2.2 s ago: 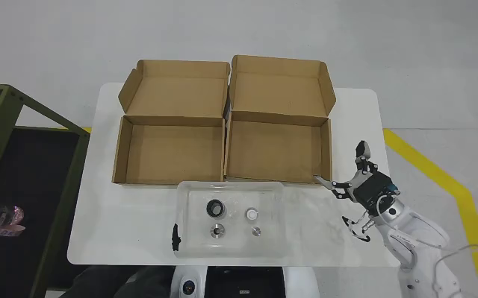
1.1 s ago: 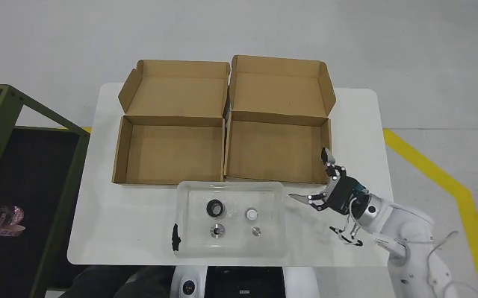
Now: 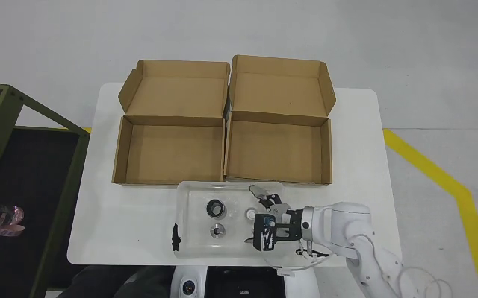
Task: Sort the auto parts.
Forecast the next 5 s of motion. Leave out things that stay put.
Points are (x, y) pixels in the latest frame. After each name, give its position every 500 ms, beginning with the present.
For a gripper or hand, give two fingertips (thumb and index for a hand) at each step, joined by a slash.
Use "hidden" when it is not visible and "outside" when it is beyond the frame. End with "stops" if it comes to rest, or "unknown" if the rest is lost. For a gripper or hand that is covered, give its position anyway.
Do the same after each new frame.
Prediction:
white dropper bottle: (252, 215) (252, 215) hidden hidden hidden (240, 206) (239, 188) (239, 166) (242, 144) (245, 132) (245, 132)
robot's right gripper: (246, 243)/(250, 188) (246, 244)/(248, 192) (244, 235)/(247, 193) (243, 220)/(245, 203) (237, 220)/(238, 205) (231, 214)/(232, 197) (231, 196)/(234, 178) (232, 173)/(236, 156) (237, 145)/(241, 130) (235, 135)/(239, 122) (237, 131)/(241, 119)

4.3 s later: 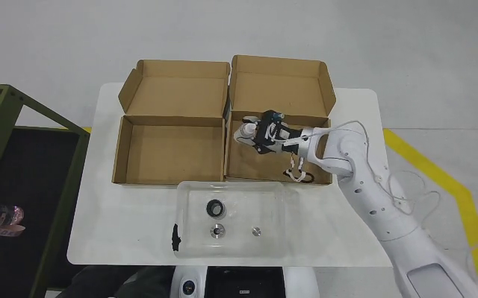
robot's right gripper: (238, 137)/(242, 123) (235, 131)/(239, 119) (238, 130)/(242, 120) (238, 141)/(248, 115) (238, 150)/(251, 102) (244, 183)/(254, 127) (249, 224)/(253, 166) (253, 244)/(253, 187) (251, 251)/(249, 196) (256, 245)/(253, 195) (255, 246)/(249, 201)

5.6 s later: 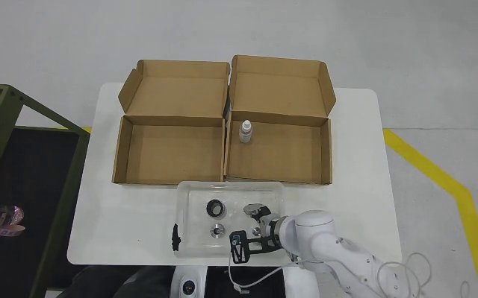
small vial with silver cap: (256, 232) (256, 232) (254, 231) (245, 223) (237, 209) (239, 192) (256, 174) (271, 162) hidden hidden hidden
robot's right gripper: (256, 244)/(249, 205) (257, 239)/(251, 209) (254, 232)/(252, 223) (242, 223)/(241, 217) (230, 212)/(229, 205) (234, 195)/(235, 187) (253, 173)/(255, 166) (266, 161)/(269, 153) (267, 149)/(269, 141) (264, 145)/(266, 139) (263, 145)/(264, 139)

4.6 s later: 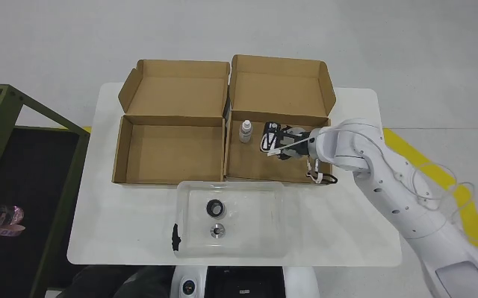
robot's right gripper: (264, 144)/(266, 138) (263, 145)/(264, 140) (262, 147)/(263, 140) (255, 154)/(259, 133) (252, 168)/(260, 133) (235, 200)/(239, 166) (213, 234)/(211, 198) (210, 231)/(208, 189) (209, 225)/(208, 191) (212, 224)/(211, 191) (207, 216)/(207, 198)

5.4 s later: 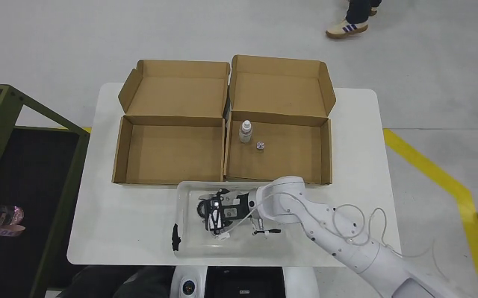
black cylindrical sleeve: (207, 209) (200, 205) (193, 196) (190, 181) (190, 162) (195, 153) (200, 144) (205, 137) (205, 137) hidden (205, 137)
white handheld controller: hidden hidden hidden hidden hidden hidden hidden (77, 276) (72, 281) (53, 292) hidden
human hand: outside outside outside outside outside outside outside (94, 268)/(68, 272) (89, 273)/(60, 279) (70, 288)/(38, 297) outside
robot's right gripper: (203, 219)/(202, 199) (196, 217)/(195, 195) (190, 208)/(188, 184) (186, 193)/(186, 169) (185, 172)/(186, 150) (189, 151)/(192, 132) (195, 144)/(197, 126) (197, 144)/(199, 127) (195, 151)/(201, 115) (181, 166)/(183, 125) (188, 198)/(187, 152)

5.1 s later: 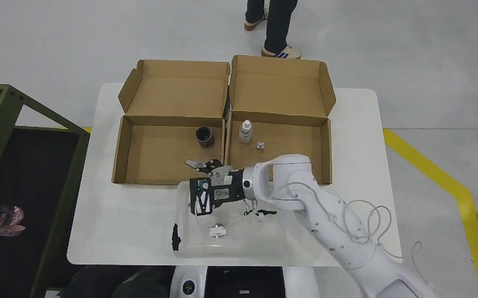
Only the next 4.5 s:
silver flanged fitting: (217, 231) (217, 231) (217, 231) (217, 231) (216, 231) (213, 230) (206, 224) (202, 211) (201, 201) (198, 190)
robot's right gripper: (191, 207)/(190, 160) (204, 228)/(200, 184) (211, 240)/(207, 201) (214, 246)/(208, 208) (214, 244)/(209, 212) (209, 237)/(207, 223) (200, 233)/(197, 218) (195, 220)/(194, 203) (194, 210)/(194, 192) (191, 199)/(191, 181)

